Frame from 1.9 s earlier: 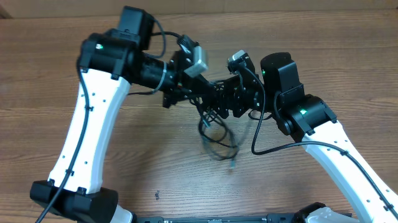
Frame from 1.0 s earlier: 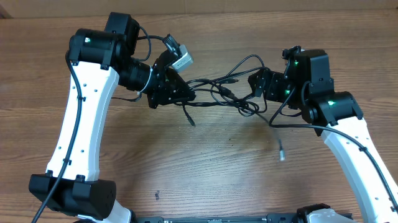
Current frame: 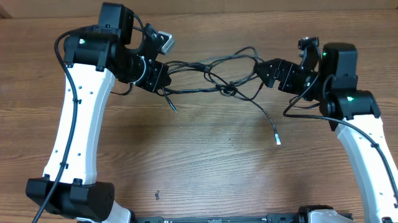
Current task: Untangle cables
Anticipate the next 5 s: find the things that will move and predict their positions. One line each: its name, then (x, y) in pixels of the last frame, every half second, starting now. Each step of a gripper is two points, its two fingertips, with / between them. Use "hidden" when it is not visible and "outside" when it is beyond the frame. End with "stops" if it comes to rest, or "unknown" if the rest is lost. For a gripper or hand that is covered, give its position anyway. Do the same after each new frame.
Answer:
long black cable with silver plug: (219, 86) (185, 77) (189, 85) (181, 96) (179, 95) (178, 94) (178, 94) (183, 93) (188, 91) (177, 101) (177, 109)
thin black USB cable: (210, 82) (188, 81) (192, 89) (181, 101) (179, 100) (180, 99) (182, 99) (186, 97) (190, 95) (183, 108) (180, 117)
short black USB cable: (216, 72) (188, 68) (191, 76) (185, 88) (184, 87) (186, 87) (191, 86) (197, 82) (204, 77) (190, 92) (183, 107)
robot's left gripper: (168, 81)/(168, 81) (187, 70)/(187, 70) (187, 72)/(188, 72) (187, 86)/(187, 86) (189, 84)/(189, 83) (131, 91)/(131, 91) (131, 97)/(131, 97) (131, 97)/(131, 97) (131, 97)/(131, 97) (104, 96)/(105, 96) (174, 94)/(174, 94)
robot's right gripper: (257, 67)/(277, 73) (240, 83)/(253, 75) (207, 121)/(222, 95) (204, 131)/(212, 105) (209, 117)/(209, 117) (214, 93)/(214, 93) (223, 78)/(223, 78) (251, 77)/(251, 77) (275, 85)/(275, 85) (322, 79)/(322, 79) (229, 109)/(248, 93)

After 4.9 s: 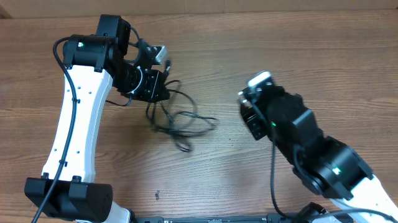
long black cable with silver plug: (175, 111) (187, 97) (190, 93) (188, 92) (187, 95) (192, 95) (191, 92) (189, 88) (203, 91) (215, 99) (213, 102)
thin black USB cable: (178, 120) (188, 108) (191, 108) (189, 106) (190, 113) (192, 110) (192, 107) (190, 103) (203, 108) (219, 116) (218, 117)
short black USB cable: (180, 110) (193, 96) (196, 93) (195, 90) (195, 92) (202, 92) (200, 89) (198, 83) (211, 83) (234, 75) (224, 85)
robot's left gripper: (167, 96)/(168, 96) (185, 84)/(185, 84) (194, 83)/(194, 83) (191, 79)/(191, 79) (186, 78)/(186, 78) (187, 80)/(188, 80) (186, 74)/(187, 73) (185, 57)/(185, 57) (200, 62)/(200, 62) (219, 73)/(219, 73) (210, 70)/(210, 70)
robot's right gripper: (240, 101)/(259, 89) (203, 131)/(218, 107) (203, 122)/(214, 105) (207, 119)/(222, 101) (214, 112)/(234, 93) (254, 81)/(254, 81) (244, 95)/(258, 89) (219, 113)/(235, 98) (222, 86)/(246, 76) (281, 60)/(289, 60) (288, 69)/(323, 74)

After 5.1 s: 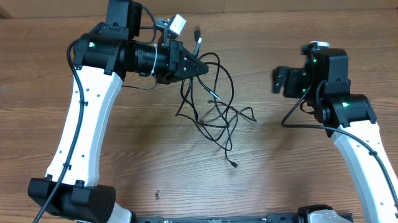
long black cable with silver plug: (211, 102) (210, 100) (211, 99) (238, 89) (208, 77) (187, 84) (181, 90) (180, 93) (180, 92) (179, 92) (177, 92)
thin black USB cable: (216, 116) (216, 117) (217, 114) (248, 104) (224, 96) (199, 104) (192, 111) (191, 115) (190, 118) (189, 120) (187, 120)
short black USB cable: (218, 90) (215, 83) (214, 81) (253, 72) (190, 65) (176, 68) (166, 86) (166, 94) (169, 99) (172, 102) (173, 101)
robot's left gripper: (207, 69)/(207, 68) (211, 63)/(211, 63) (213, 57)/(213, 57) (216, 61)/(216, 61) (160, 36)/(160, 36) (149, 34)/(149, 33) (141, 53)/(141, 53) (150, 72)/(150, 72) (151, 77)/(158, 73) (84, 90)/(118, 76) (69, 95)/(102, 79)
robot's right gripper: (270, 74)/(301, 75) (220, 101)/(246, 89) (217, 103)/(245, 93) (285, 74)/(318, 81) (347, 79)/(376, 99) (333, 75)/(361, 91) (257, 83)/(277, 76) (201, 112)/(220, 96) (179, 111)/(203, 96) (177, 113)/(202, 100) (160, 124)/(181, 108)

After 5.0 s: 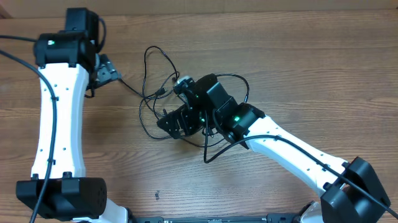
long black cable with silver plug: (177, 92) (177, 92) (177, 92) (178, 93) (187, 97) (192, 99) (197, 102) stops
thin black USB cable: (187, 120) (187, 120) (187, 120) (190, 120) (210, 120) (214, 119) (213, 117) (216, 117) (212, 119) stops
short black USB cable: (173, 101) (173, 101) (173, 101) (179, 101) (211, 99) (235, 91) (257, 81) (287, 70) (297, 90) (323, 92) (354, 85)
robot's right gripper: (160, 124)/(181, 108) (174, 113)/(200, 102) (183, 108)/(196, 104) (190, 112)/(190, 112) (218, 83)/(218, 83) (240, 54)/(240, 54) (272, 54)/(272, 54) (328, 18)/(328, 18) (314, 46)/(314, 46) (390, 29)/(390, 29) (396, 24)/(396, 24)

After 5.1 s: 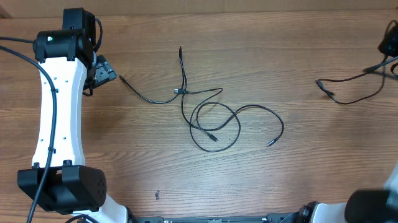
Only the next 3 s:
short black USB cable: (361, 84) (374, 102) (377, 105) stops
robot's right gripper: (397, 31)/(397, 31) outside outside (288, 55)/(310, 63) (226, 98)/(250, 98) (194, 131)/(217, 123) (180, 132)/(203, 123)

